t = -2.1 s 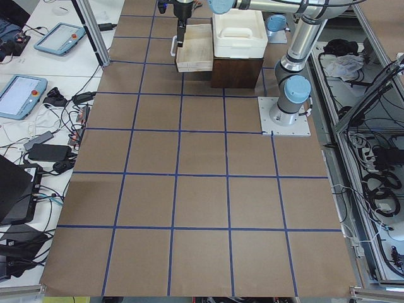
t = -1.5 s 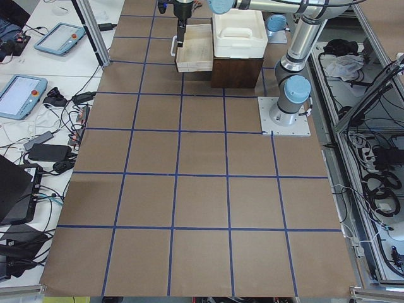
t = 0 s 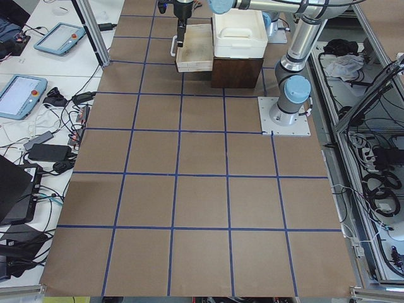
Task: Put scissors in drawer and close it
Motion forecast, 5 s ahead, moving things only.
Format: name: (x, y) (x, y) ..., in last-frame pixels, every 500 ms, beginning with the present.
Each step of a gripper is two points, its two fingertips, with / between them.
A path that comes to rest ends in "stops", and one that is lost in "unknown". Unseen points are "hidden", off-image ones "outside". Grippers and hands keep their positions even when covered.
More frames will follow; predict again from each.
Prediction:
robot's right gripper: outside outside outside outside (200, 4)/(188, 2) (199, 7)/(188, 5) (199, 7)/(189, 6) (196, 7)/(192, 7) stops

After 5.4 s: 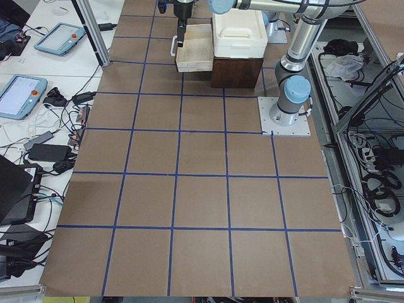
orange-handled scissors: (193, 1) hidden hidden hidden hidden hidden (196, 42) (198, 43) (200, 46) stops
robot's right gripper: (193, 4)/(189, 3) outside outside (184, 9)/(179, 7) (184, 25)/(179, 24) (194, 38)/(189, 38) (199, 41)/(194, 41) (202, 44)/(197, 44) (204, 46)/(198, 46) (205, 35)/(190, 36) (196, 7)/(181, 4)

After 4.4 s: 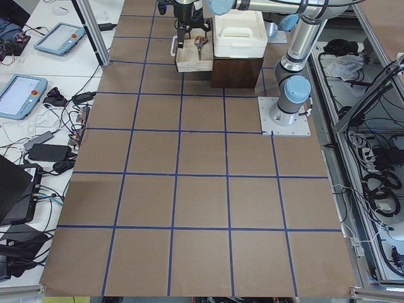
robot's left gripper: (181, 48)/(182, 36) (176, 50)/(176, 37) (165, 48)/(165, 36) (159, 45)/(157, 35) (155, 50)/(154, 39) (159, 59)/(159, 49) (163, 63)/(164, 54) (168, 65)/(169, 55) (171, 66)/(172, 56) (174, 65)/(174, 56) (176, 65)/(176, 56)
robot's right gripper: (206, 39)/(192, 40) (197, 12)/(182, 10) outside outside outside outside outside outside outside stops

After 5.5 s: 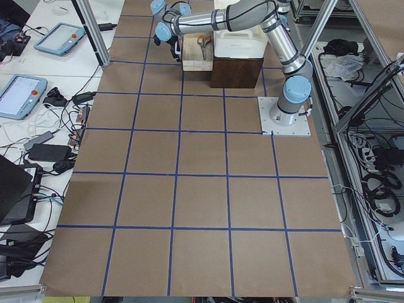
orange-handled scissors: (203, 46) (208, 46) (212, 46) hidden hidden hidden hidden hidden hidden hidden hidden
wooden drawer with white handle: (199, 48) (205, 48) (210, 48) (218, 48) (226, 48) stops
robot's left gripper: (179, 62)/(179, 53) (183, 60)/(183, 51) (185, 58)/(185, 49) (194, 58)/(193, 50) (203, 56)/(203, 48) (207, 55)/(207, 47) (199, 52)/(199, 44) (185, 38)/(186, 28) (189, 30)/(189, 21) (193, 27)/(191, 17) (202, 36)/(199, 24)

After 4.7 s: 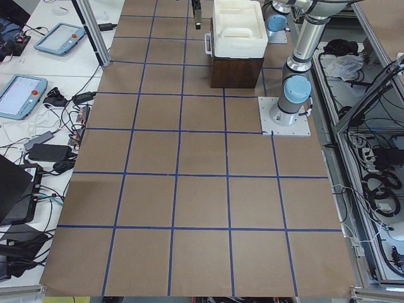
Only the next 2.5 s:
robot's left gripper: (198, 30)/(195, 18) (196, 39)/(193, 27) (193, 41)/(192, 29) (194, 38)/(195, 26) (186, 39)/(187, 25) (184, 41)/(184, 27)

